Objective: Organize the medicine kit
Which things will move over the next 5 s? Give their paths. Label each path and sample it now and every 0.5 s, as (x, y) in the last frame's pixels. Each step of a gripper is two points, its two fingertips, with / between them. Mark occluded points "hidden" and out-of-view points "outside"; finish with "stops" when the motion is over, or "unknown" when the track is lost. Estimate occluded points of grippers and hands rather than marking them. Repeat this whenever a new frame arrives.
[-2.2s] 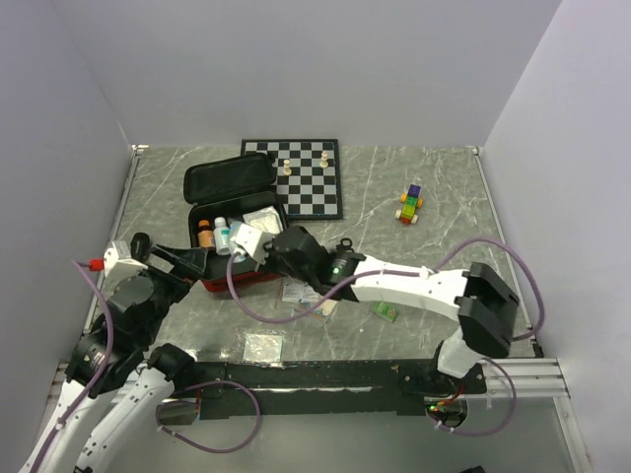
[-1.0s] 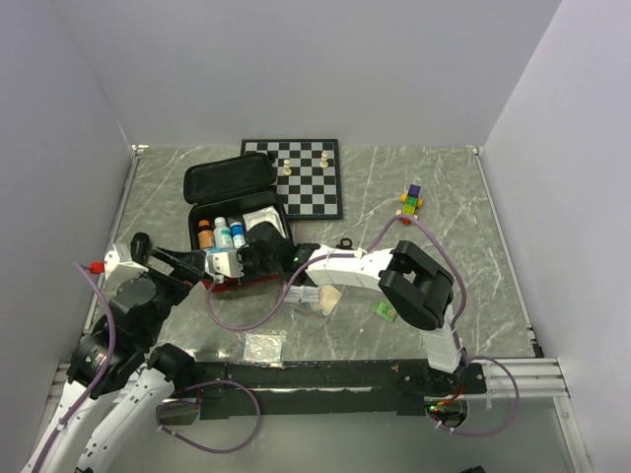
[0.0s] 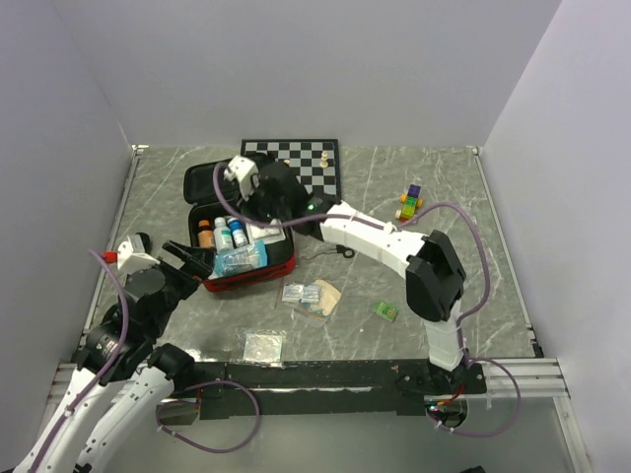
robot's left gripper: (191, 269)/(213, 248) (194, 269)/(216, 249) (196, 271)/(219, 251) (196, 271)/(218, 251) (195, 272)/(217, 252) (193, 272)/(215, 252) (192, 272)/(215, 251) (192, 272)/(215, 251) (193, 271)/(216, 251) (212, 269)/(234, 251) (218, 266)/(239, 249)
robot's right gripper: (242, 216)/(245, 212) (248, 255)/(248, 255) (248, 269)/(248, 269) (242, 263)/(242, 263) (224, 254)/(224, 254) (225, 255)/(225, 255) (225, 252)/(225, 252) (227, 252)/(228, 252) (260, 235)/(264, 233) (351, 290)/(383, 286) (371, 311)/(401, 314)

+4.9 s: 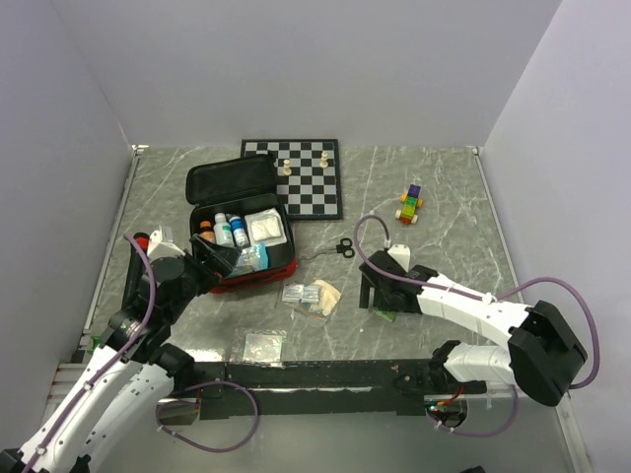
small green box: (385, 311) hidden (377, 310) (375, 310) hidden hidden hidden hidden hidden hidden (246, 231)
robot's left gripper: (217, 267)/(239, 249) (220, 267)/(241, 250) (222, 270)/(243, 254) (222, 271)/(243, 254) (221, 270)/(243, 254) (221, 270)/(243, 254) (210, 269)/(231, 252) (200, 273)/(223, 254) stops
robot's right gripper: (367, 302)/(398, 305) (364, 317)/(390, 320) (345, 314)/(372, 313) (359, 309)/(386, 309) (363, 311)/(378, 311) (361, 301)/(374, 301) (311, 244)/(323, 242) (260, 235)/(270, 230) (246, 237)/(256, 232) (240, 232)/(253, 225) (245, 238)/(264, 228)

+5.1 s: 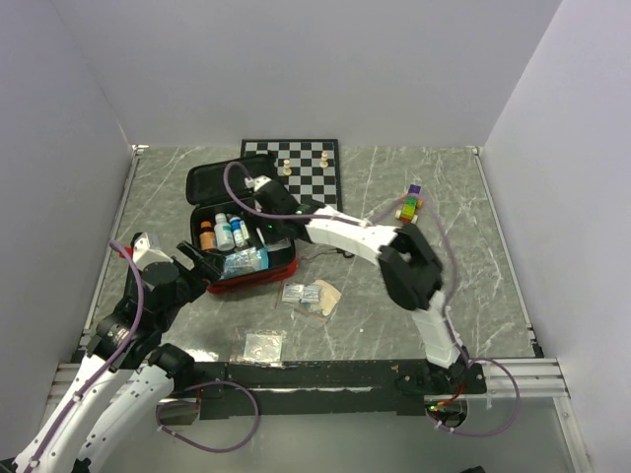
clear bag of blue and white wipes: (300, 293) (300, 293) (300, 294) (300, 295) (306, 300) (296, 313) hidden (297, 314) (292, 310) (297, 271) (289, 275)
robot's left gripper: (198, 276)/(222, 257) (205, 273)/(228, 254) (207, 274)/(229, 254) (206, 274)/(227, 254) (207, 276)/(228, 257) (209, 276)/(230, 257) (209, 277)/(230, 258) (209, 277)/(229, 258) (206, 276)/(226, 256) (232, 252)/(248, 246) (260, 251)/(267, 262)
robot's right gripper: (253, 243)/(272, 233) (282, 284)/(301, 272) (282, 320)/(298, 306) (306, 301)/(319, 292) (321, 300)/(321, 300) (308, 317)/(308, 317) (299, 329)/(313, 312) (301, 335)/(308, 320) (304, 320)/(304, 320) (303, 293)/(303, 293) (301, 285)/(301, 285)

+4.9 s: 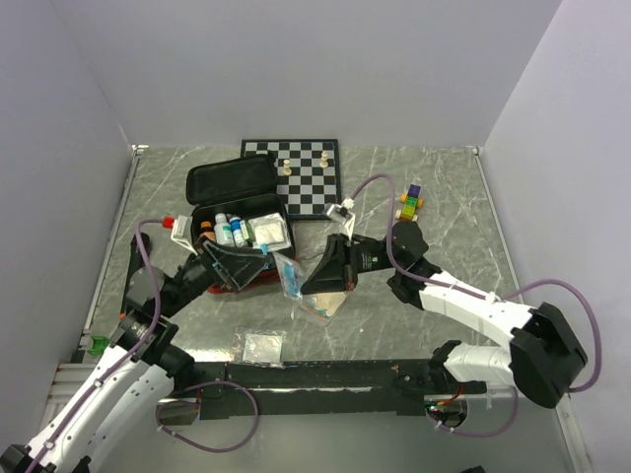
clear bag of blue and white wipes: (289, 276) (288, 273) (290, 274) (291, 275) (285, 265) (276, 247) (273, 248) (271, 250) (269, 252) stops
robot's left gripper: (261, 250)/(270, 256) (271, 256)/(274, 269) (278, 256)/(279, 268) (286, 263)/(285, 268) (283, 268)/(283, 268) (263, 242)/(263, 242) (244, 241)/(244, 241) (253, 242)/(253, 242) (267, 250)/(267, 250) (253, 260)/(270, 251) (232, 241)/(251, 231)
robot's right gripper: (301, 289)/(301, 289) (300, 285)/(300, 285) (302, 286)/(302, 286) (301, 289)/(301, 289) (304, 292)/(298, 290) (307, 269)/(314, 259) (323, 278)/(337, 267) (324, 282)/(339, 272) (323, 282)/(338, 272) (323, 282)/(339, 272) (324, 302)/(344, 293)

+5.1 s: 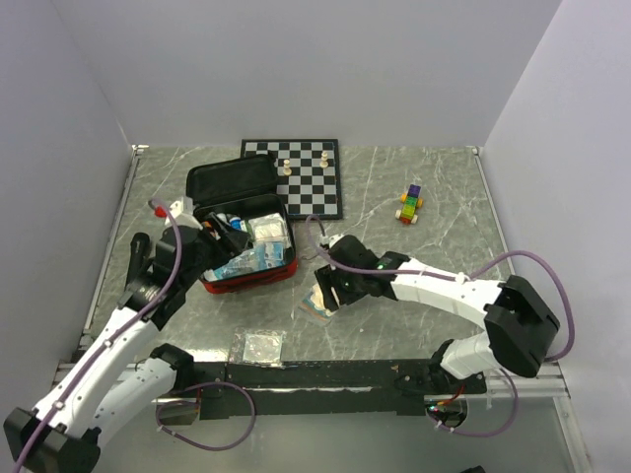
clear bag of beige bandages: (322, 301) hidden (322, 301) (322, 299) hidden hidden hidden (264, 239) stops
robot's left gripper: (229, 245)/(248, 234) (213, 257)/(232, 244) (206, 263)/(225, 247) (205, 263)/(225, 247) (205, 265)/(225, 248) (193, 263)/(214, 244) stops
robot's right gripper: (325, 305)/(345, 295) (313, 317)/(331, 299) (312, 324)/(328, 305) (312, 323)/(324, 308) (330, 308)/(330, 308) (305, 238)/(305, 238) (265, 224)/(265, 224) (270, 229)/(270, 229) (281, 234)/(281, 234) (273, 230)/(283, 218) (261, 237)/(269, 228)

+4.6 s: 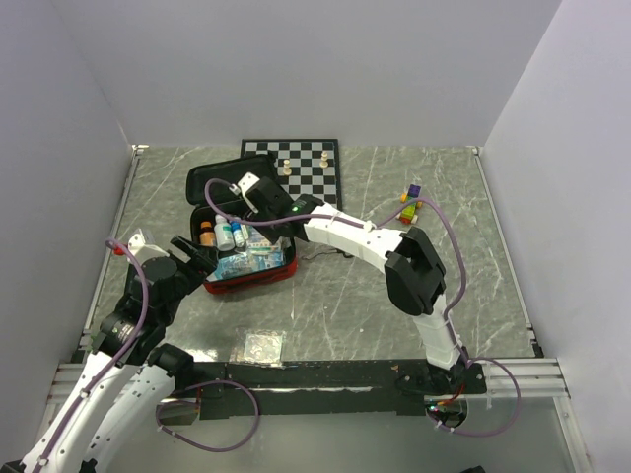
black-handled scissors: (331, 250) (331, 250) (331, 250) (331, 250) (331, 250) (331, 250) (331, 251) (329, 258) (323, 276) stops
robot's left gripper: (192, 267)/(214, 248) (192, 267)/(214, 248) (191, 266)/(212, 247) (191, 267)/(212, 248) (190, 267)/(211, 248) (197, 270)/(218, 252) (201, 272)/(221, 254) (202, 272)/(223, 254) stops
robot's right gripper: (272, 231)/(285, 216) (254, 245)/(259, 239) (245, 257)/(248, 255) (263, 250)/(265, 249) (269, 236)/(284, 227) (339, 231)/(345, 230) (347, 242)/(351, 242) (344, 257)/(348, 257) (334, 267)/(352, 261) (315, 283)/(333, 268) (311, 278)/(325, 265)

